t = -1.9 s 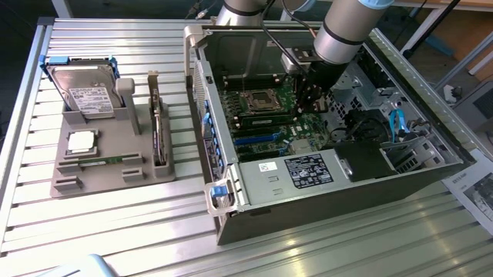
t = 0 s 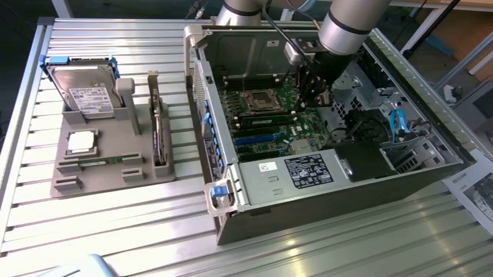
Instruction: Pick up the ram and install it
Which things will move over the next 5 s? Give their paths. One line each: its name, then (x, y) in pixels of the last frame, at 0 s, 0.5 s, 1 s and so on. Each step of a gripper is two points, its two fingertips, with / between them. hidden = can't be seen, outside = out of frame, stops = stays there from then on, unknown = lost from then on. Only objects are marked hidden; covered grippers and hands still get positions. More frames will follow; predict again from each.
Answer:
black gripper: (297, 111)/(296, 108) (294, 111)/(293, 108) (291, 111)/(290, 108) (288, 112)/(287, 108) (284, 112)/(284, 109) (281, 113)/(280, 109) (277, 113)/(276, 110) (273, 114)/(273, 111) stops

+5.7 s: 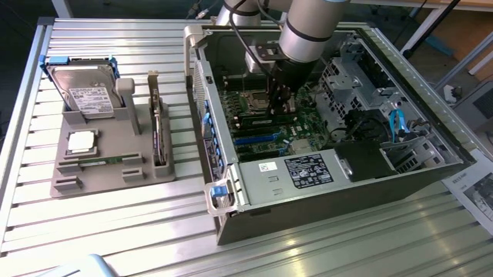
black gripper: (270, 117)/(270, 114) (270, 117)/(269, 114) (270, 118)/(269, 115) (270, 118)/(269, 115) (270, 119)/(269, 115) (270, 118)/(269, 115) (271, 115)/(271, 112) (272, 113)/(271, 110) (272, 112)/(271, 109) (267, 112)/(267, 109) (261, 112)/(260, 109)

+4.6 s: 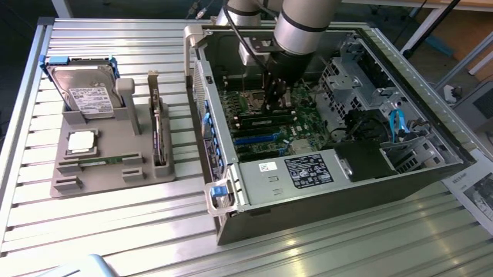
black gripper: (267, 112)/(266, 109) (259, 113)/(259, 109) (254, 113)/(253, 110) (252, 114)/(251, 111) (250, 115)/(249, 111) (247, 115)/(247, 112) (246, 116)/(245, 113) stops

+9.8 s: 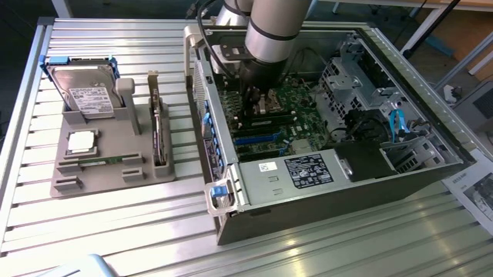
black gripper: (246, 119)/(245, 115) (246, 115)/(245, 112) (247, 112)/(246, 109) (248, 110)/(247, 107) (249, 108)/(248, 105) (249, 106)/(249, 103) (250, 104)/(249, 101) (252, 103)/(251, 100) (254, 102)/(253, 99) (256, 101)/(256, 98) (259, 100)/(258, 97)

